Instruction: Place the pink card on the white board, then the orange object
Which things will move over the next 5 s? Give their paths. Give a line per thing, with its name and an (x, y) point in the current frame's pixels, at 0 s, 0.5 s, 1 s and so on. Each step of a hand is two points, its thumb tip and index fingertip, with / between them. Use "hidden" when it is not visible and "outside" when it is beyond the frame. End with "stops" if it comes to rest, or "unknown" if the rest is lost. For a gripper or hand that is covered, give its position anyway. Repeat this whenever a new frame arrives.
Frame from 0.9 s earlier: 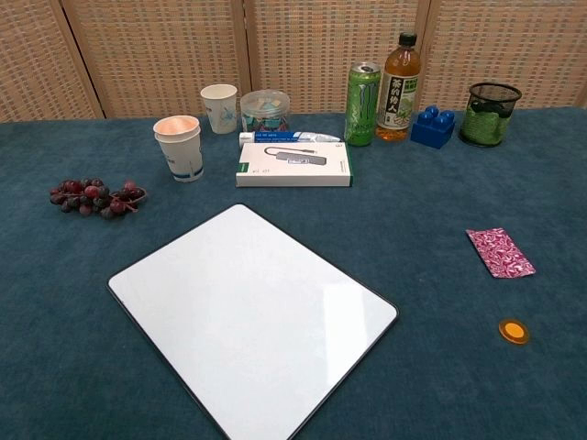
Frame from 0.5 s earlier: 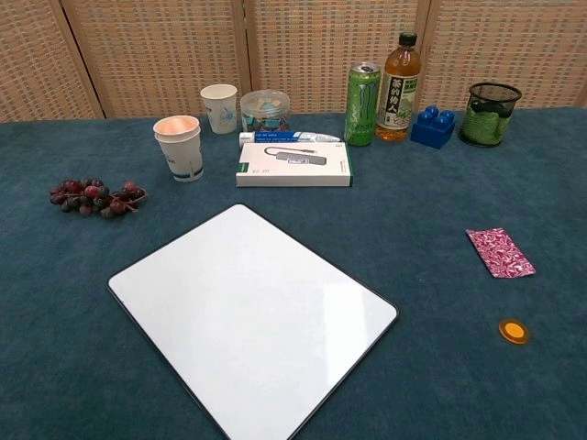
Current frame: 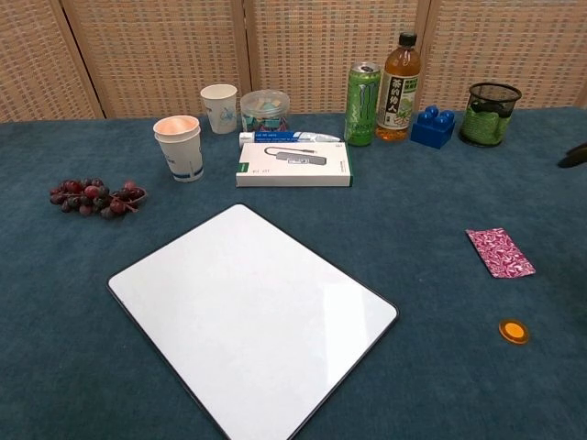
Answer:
pink patterned card: (500, 253) (500, 253) (500, 253) (500, 253) (502, 256) (469, 236) (358, 265) (307, 295) (302, 307) stops
five-fingered robot hand: (585, 235)/(559, 165) (531, 261)/(481, 193) (531, 274)/(483, 213) (523, 280)/(479, 221) (522, 281)/(487, 232) (490, 264)/(453, 211) (382, 295)/(344, 237) (342, 302)/(296, 224) (409, 287)/(357, 211) (524, 319)/(469, 263) (553, 345)/(508, 302)

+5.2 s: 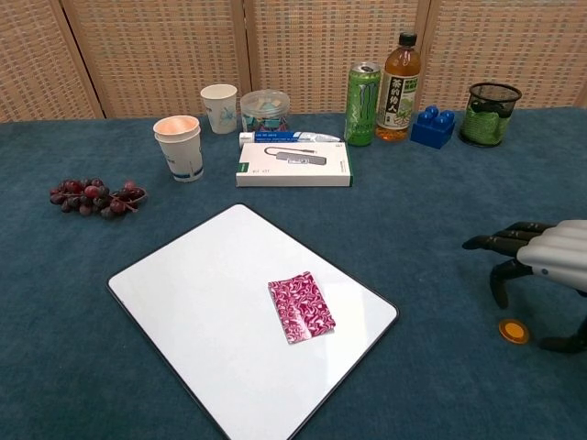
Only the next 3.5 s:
round orange magnet: (514, 331) (514, 331) (514, 331) (522, 330) (455, 290) (321, 286) (296, 289) (300, 297)
five-fingered robot hand: (541, 344)/(504, 306) (537, 350)/(502, 314) (523, 356)/(498, 324) (521, 346)/(507, 324) (454, 306)/(441, 286) (319, 303)/(309, 280) (292, 305)/(285, 284) (318, 303)/(263, 220)

